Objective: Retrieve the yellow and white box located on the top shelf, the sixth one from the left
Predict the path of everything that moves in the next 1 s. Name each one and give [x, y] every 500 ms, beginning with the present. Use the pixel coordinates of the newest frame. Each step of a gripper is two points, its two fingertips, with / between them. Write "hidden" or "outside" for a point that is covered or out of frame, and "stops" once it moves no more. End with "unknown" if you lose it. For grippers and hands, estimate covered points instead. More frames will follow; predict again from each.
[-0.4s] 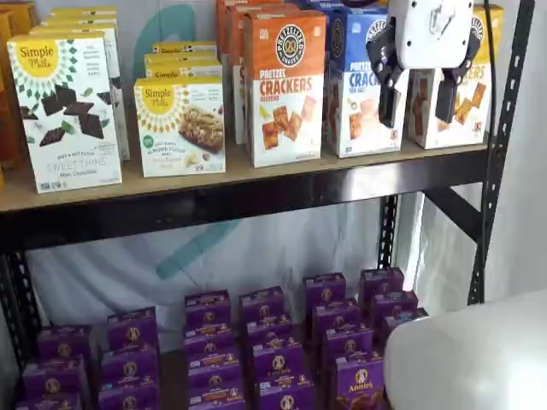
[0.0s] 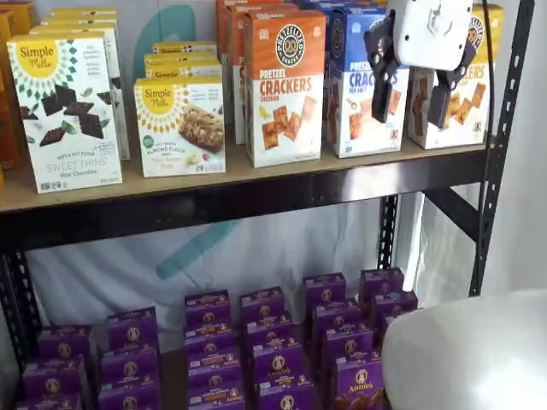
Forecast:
robot gripper: [379, 120]/[437, 126] [390, 107]/[444, 108] [407, 83]/[456, 81]

